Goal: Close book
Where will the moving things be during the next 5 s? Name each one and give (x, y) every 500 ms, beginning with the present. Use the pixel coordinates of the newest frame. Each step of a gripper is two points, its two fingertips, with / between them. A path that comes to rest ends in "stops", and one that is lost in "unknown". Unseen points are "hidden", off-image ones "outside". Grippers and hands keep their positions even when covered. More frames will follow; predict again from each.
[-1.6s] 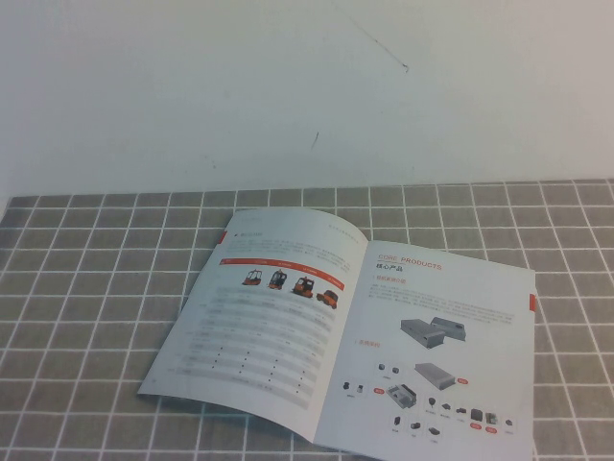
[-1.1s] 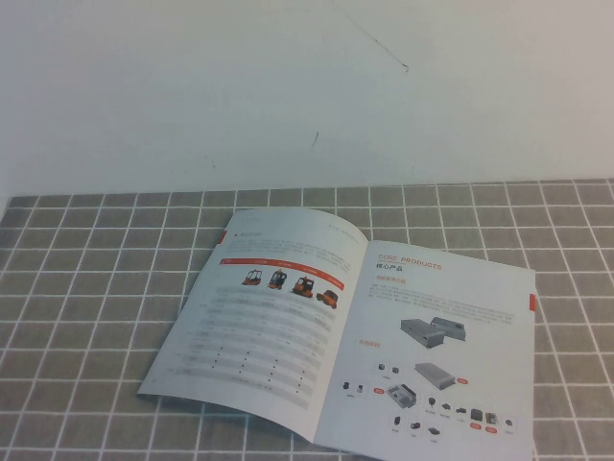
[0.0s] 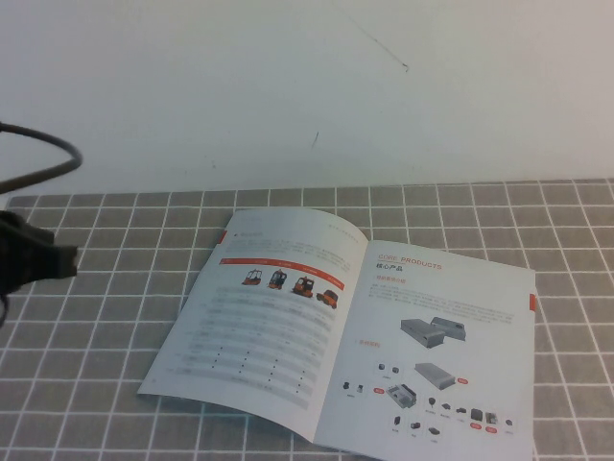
white product brochure: (347, 338) (347, 338) (347, 338) (346, 337) (348, 337) (367, 334) (407, 335) (427, 336) (430, 352) stops
left gripper: (76, 253)/(75, 269) (151, 269)/(150, 282) (173, 280)/(171, 293) (188, 266)/(186, 278) (203, 279)/(200, 291) (245, 285)/(242, 301) (308, 270)/(308, 299) (317, 228)/(327, 256) (255, 197)/(252, 226) (106, 198)/(115, 251) (34, 322)/(45, 342)
right gripper: outside (568, 290)/(573, 306) (481, 338)/(487, 353) (477, 358)/(483, 372) (476, 362)/(483, 376) (476, 362)/(483, 376) (480, 363)/(487, 376) (514, 343)/(522, 358) (588, 257)/(600, 275) outside outside

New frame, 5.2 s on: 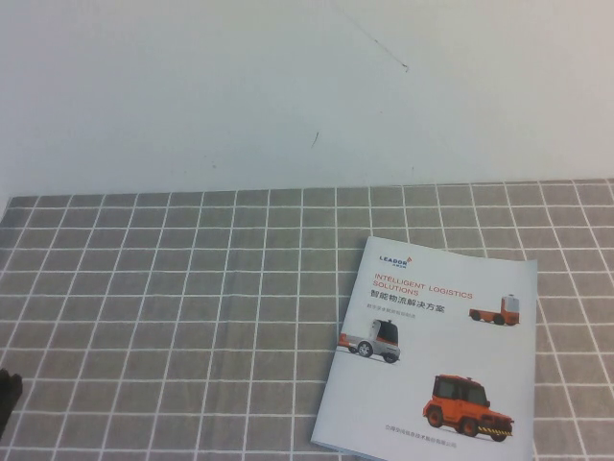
left gripper: (5, 372)/(17, 378) (4, 373)/(18, 379) (11, 382)/(25, 389) outside outside outside outside outside outside outside outside

